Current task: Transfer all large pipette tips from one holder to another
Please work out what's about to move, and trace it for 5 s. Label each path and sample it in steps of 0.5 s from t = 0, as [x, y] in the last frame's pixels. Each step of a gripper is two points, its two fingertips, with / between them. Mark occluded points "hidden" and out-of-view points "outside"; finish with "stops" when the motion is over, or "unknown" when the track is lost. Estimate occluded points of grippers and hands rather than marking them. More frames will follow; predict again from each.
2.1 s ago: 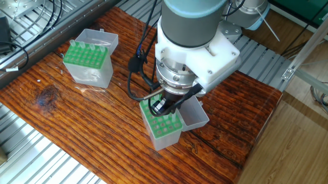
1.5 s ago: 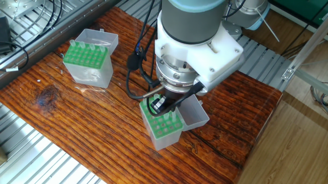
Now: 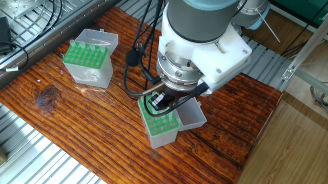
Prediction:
clear large pipette tip: [170, 119] [167, 117] [165, 114] [164, 112] [169, 112] [173, 109] [168, 99] [150, 80] [144, 67] [140, 58] [110, 47]
gripper: [176, 98]/[171, 102] [178, 93]/[173, 97] [173, 92]/[167, 97] [166, 90]/[161, 95] [173, 91]/[168, 95] [180, 92]/[175, 96] [176, 80]/[171, 83] [149, 56]/[143, 58] [154, 51]/[147, 53] [147, 39]/[140, 39] [106, 27]/[99, 27]

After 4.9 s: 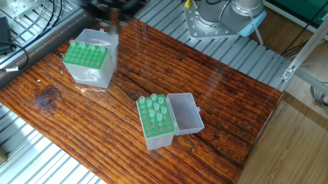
clear large pipette tip: [114, 48] [95, 40] [111, 44] [106, 36] [80, 27] [77, 24] [79, 24] [69, 24] [63, 25] [64, 26] [67, 26]
gripper: [115, 29]/[108, 30] [97, 22]/[89, 23] [111, 29]/[104, 29] [110, 20]/[103, 19] [86, 10]/[79, 11] [78, 9]/[70, 9] [84, 11]/[76, 11] [70, 8]/[62, 8] [63, 9]/[56, 10] [64, 12]/[57, 13] [66, 13]/[59, 14]

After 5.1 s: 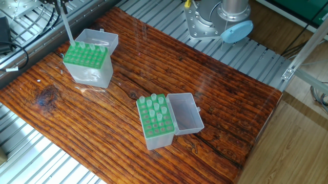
clear large pipette tip: [67, 27] [68, 27] [68, 28] [69, 28] [72, 37] [76, 48] [78, 56] stops
gripper: [67, 13]/[61, 14] [69, 14]/[62, 15] [69, 15]/[62, 16] [70, 16]/[63, 17] [69, 18]/[60, 19] [69, 19]/[57, 21] [68, 23]/[56, 24] [74, 35]/[61, 35] [87, 47]/[74, 45] [113, 59]/[102, 57] [136, 64]/[126, 62]

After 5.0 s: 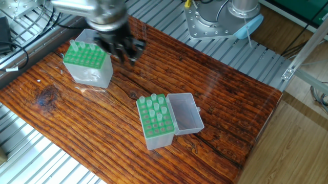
gripper: [135, 63]/[124, 61] [149, 65]/[139, 62] [148, 68]/[140, 65] [148, 67]/[139, 65] [146, 67]/[137, 65] [146, 67]/[138, 65] [144, 69]/[136, 66] [143, 67]/[135, 65] [144, 72]/[135, 71] [145, 74]/[136, 72] [156, 83]/[146, 81]

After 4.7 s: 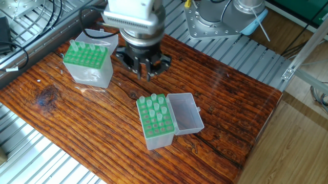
gripper: [150, 77]/[140, 75] [158, 87]/[149, 85] [161, 91]/[151, 88] [159, 92]/[150, 90] [162, 94]/[151, 92] [165, 102]/[154, 99] [166, 108]/[155, 104] [169, 108]/[159, 105] [173, 111]/[162, 109] [165, 128]/[155, 125] [167, 126]/[156, 124]

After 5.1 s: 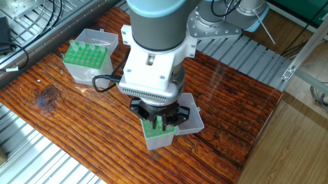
gripper: [167, 127]/[157, 124] [172, 130]/[161, 128] [171, 127]/[160, 125] [169, 121]/[158, 119] [166, 126]/[154, 124] [169, 122]/[156, 120] [171, 120]/[158, 119] [172, 118]/[159, 118] [171, 118]/[159, 119] [166, 118]/[154, 119] [164, 119]/[152, 120]

